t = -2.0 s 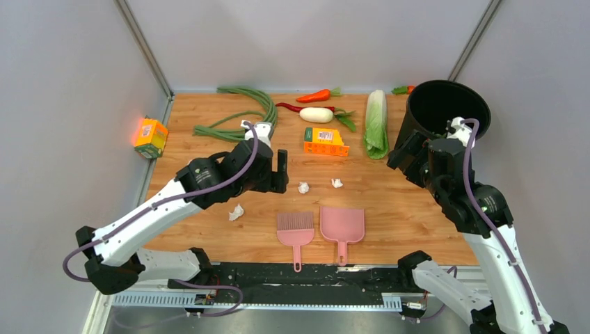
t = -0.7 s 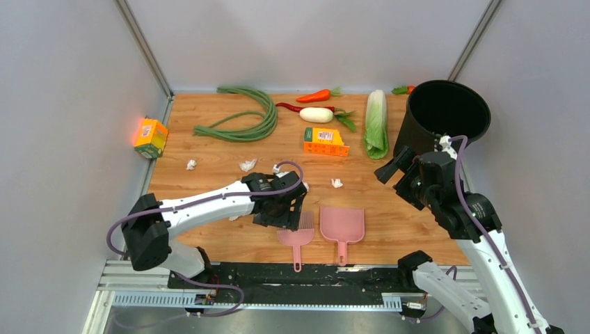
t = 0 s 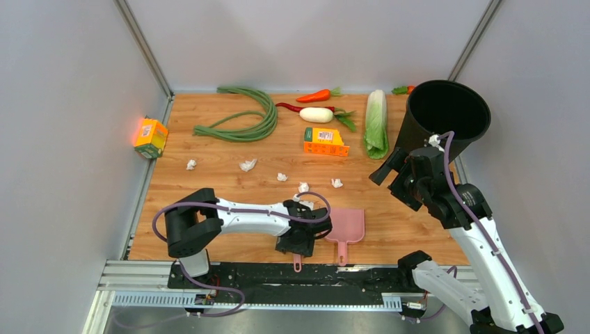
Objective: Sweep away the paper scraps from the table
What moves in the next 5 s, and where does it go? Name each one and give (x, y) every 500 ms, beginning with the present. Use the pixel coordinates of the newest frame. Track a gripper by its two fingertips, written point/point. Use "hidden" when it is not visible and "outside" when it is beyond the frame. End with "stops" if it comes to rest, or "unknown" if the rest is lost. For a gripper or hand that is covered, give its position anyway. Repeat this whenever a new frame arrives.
pink hand brush: (296, 234) (294, 234) (308, 197) (306, 198) (304, 197) (300, 180) (297, 155) (292, 151) stops
robot's left gripper: (286, 251)/(304, 254) (290, 253)/(290, 253) (289, 219)/(289, 219) (284, 212)/(284, 212) (282, 211)/(282, 211) (265, 172)/(287, 188) (231, 159)/(249, 181) (255, 159)/(264, 184) (259, 158)/(265, 179) (262, 159)/(265, 174) (263, 164)/(263, 164)
robot's right gripper: (371, 177)/(395, 194) (366, 177)/(392, 192) (328, 174)/(349, 183) (303, 181)/(316, 187) (302, 188)/(302, 188) (305, 168)/(305, 168) (304, 150)/(304, 150) (300, 147)/(300, 147) (301, 148)/(301, 148) (298, 149)/(298, 150) (295, 143)/(298, 155)

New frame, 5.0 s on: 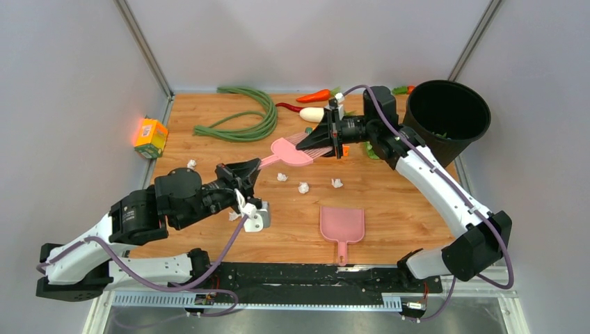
pink hand brush: (289, 152) (289, 135) (289, 135) (282, 165) (269, 173) (264, 174) (266, 171) (266, 171) (264, 173) (263, 181) (281, 194)
pink dustpan: (342, 230) (342, 230) (342, 230) (342, 230) (342, 230) (342, 230) (342, 230) (342, 229) (341, 228) (326, 218) (302, 209)
robot's left gripper: (263, 165)/(263, 165) (261, 151)/(261, 151) (267, 150)/(267, 150) (271, 171)/(271, 171) (258, 182)/(258, 182) (255, 180)/(255, 180) (257, 178)/(257, 178) (255, 178)/(255, 178) (254, 180)/(254, 180) (250, 187)/(250, 187) (266, 197)/(266, 197)
robot's right gripper: (296, 147)/(297, 151) (310, 114)/(313, 143) (325, 107)/(338, 131) (320, 175)/(348, 182) (332, 229)/(363, 228) (335, 240)/(365, 242) (325, 250)/(352, 253) (336, 257)/(353, 260) (337, 260)/(344, 261) (327, 253)/(334, 252) (314, 242)/(321, 239)

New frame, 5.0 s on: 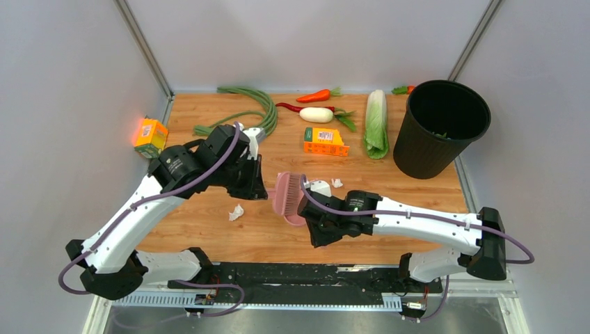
pink hand brush: (281, 194) (278, 198) (256, 181) hidden hidden (217, 206) (218, 209) (221, 209) (229, 212) (240, 213) (246, 203)
pink dustpan: (302, 209) (295, 216) (292, 237) (284, 246) (274, 242) (268, 236) (264, 236) (258, 233) (256, 227) (257, 223) (257, 221)
crumpled white paper scrap: (236, 213) (236, 213) (236, 213) (236, 213) (236, 213) (236, 213) (236, 213) (238, 212) (243, 213) (251, 215) hidden
robot's left gripper: (265, 196)/(265, 196) (264, 202)/(264, 202) (252, 168)/(252, 168) (214, 185)/(214, 185) (198, 196)/(198, 196) (212, 209)/(212, 209) (215, 210)/(215, 210) (216, 211)/(216, 211) (229, 215)/(229, 215) (237, 213)/(237, 213) (239, 205)/(239, 205)
robot's right gripper: (314, 243)/(321, 240) (313, 237)/(320, 234) (315, 251)/(322, 247) (302, 260)/(307, 255) (294, 254)/(299, 248) (288, 247)/(292, 241) (287, 248)/(291, 242) (284, 246)/(287, 240) (281, 240)/(284, 234) (283, 236)/(286, 231) (282, 234)/(286, 228)

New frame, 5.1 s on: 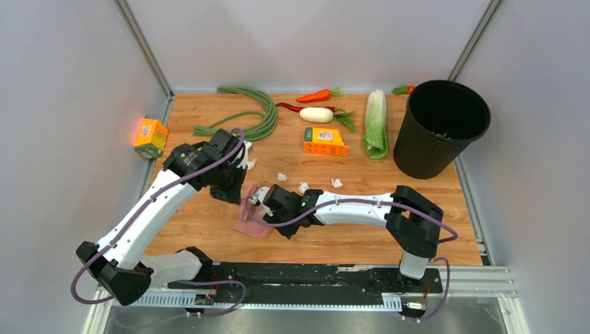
pink hand brush: (246, 201) (233, 162) (203, 140) (200, 153) (206, 158) (232, 174) (252, 181) (269, 182) (283, 180) (265, 179) (257, 181)
pink dustpan: (257, 221) (252, 205) (244, 188) (249, 141) (284, 120) (318, 95) (353, 76) (389, 63) (422, 55) (432, 56) (445, 59)
crumpled white paper scrap: hidden hidden (251, 184) (253, 142) hidden hidden hidden hidden (425, 66) (434, 70) hidden
robot's left gripper: (238, 202)/(238, 202) (229, 171)/(229, 171) (198, 155)/(198, 155) (195, 169)/(195, 169) (200, 173)/(200, 173) (217, 180)/(217, 180) (243, 194)/(243, 194) (256, 191)/(256, 191) (266, 185)/(266, 185) (250, 185)/(250, 185) (243, 187)/(243, 187)
robot's right gripper: (282, 233)/(286, 228) (279, 222)/(283, 216) (271, 209)/(276, 204) (273, 165)/(279, 161) (301, 149)/(307, 146) (325, 124)/(333, 123) (364, 100)/(371, 101) (382, 90)/(389, 93) (410, 83)/(414, 88) (418, 80)/(419, 86) (419, 80)/(417, 86)

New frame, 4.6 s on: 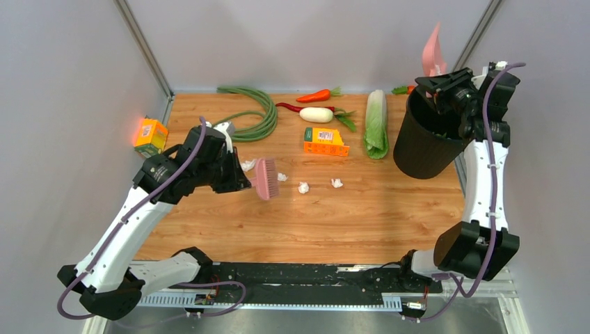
pink hand brush: (262, 179) (256, 181) (250, 183) (241, 179) (223, 163) hidden hidden hidden hidden hidden hidden
pink dustpan: (433, 56) (447, 60) (461, 63) (457, 52) (425, 50) (377, 88) (357, 111) (353, 119) (353, 126) (355, 137) (361, 157)
robot's left gripper: (249, 185)/(249, 185) (241, 189)/(241, 189) (237, 193)/(237, 193) (232, 192)/(232, 192) (213, 169)/(213, 169) (182, 153)/(182, 153) (187, 149)/(187, 149) (203, 151)/(203, 151) (233, 160)/(233, 160) (245, 161)/(245, 161) (251, 167)/(251, 167)
robot's right gripper: (418, 79)/(419, 85) (420, 80)/(417, 86) (436, 79)/(430, 84) (439, 65)/(432, 70) (410, 77)/(407, 83) (367, 116)/(367, 121) (355, 136)/(356, 142) (353, 145)/(354, 151) (353, 151)/(355, 156) (356, 159)/(359, 164) (364, 180)/(369, 184)

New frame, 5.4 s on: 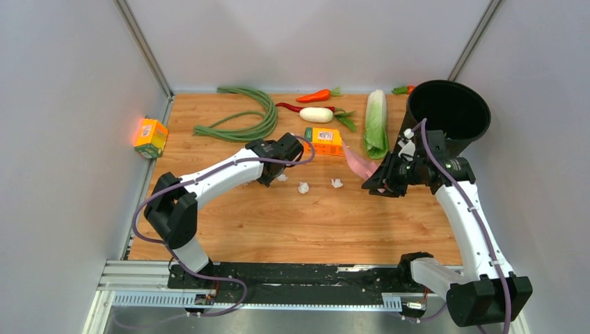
pink hand brush: hidden (258, 184) (257, 188) (258, 193) (258, 195) (262, 199) (264, 200) (268, 204) (267, 210) (268, 211) (266, 193)
pink dustpan: (361, 166) (351, 174) (343, 181) (317, 211) (301, 229) (291, 227) (283, 227) (279, 228) (278, 228) (281, 225) (277, 217)
small white paper scrap: hidden hidden hidden (254, 204) (255, 205) (257, 210) (261, 213) (267, 219) (271, 224) (278, 229) (277, 224)
crumpled white paper scrap: (247, 180) hidden hidden hidden (268, 199) (270, 201) (272, 204) (277, 211) (280, 218) (284, 223) hidden
robot's left gripper: (256, 176)/(256, 176) (258, 185)/(258, 185) (257, 189)/(257, 189) (257, 197)/(257, 197) (257, 198)/(257, 198) (258, 202)/(258, 202) (259, 205)/(259, 205) (261, 210)/(261, 210) (261, 213)/(261, 213) (263, 216)/(263, 216) (256, 197)/(256, 197)
robot's right gripper: (363, 187)/(368, 190) (355, 197)/(360, 200) (350, 201)/(356, 203) (333, 231)/(339, 230) (319, 248)/(325, 245) (312, 244)/(317, 240) (305, 243)/(310, 239) (303, 244)/(307, 239) (302, 243)/(307, 238) (302, 240)/(307, 236) (300, 236)/(305, 231)

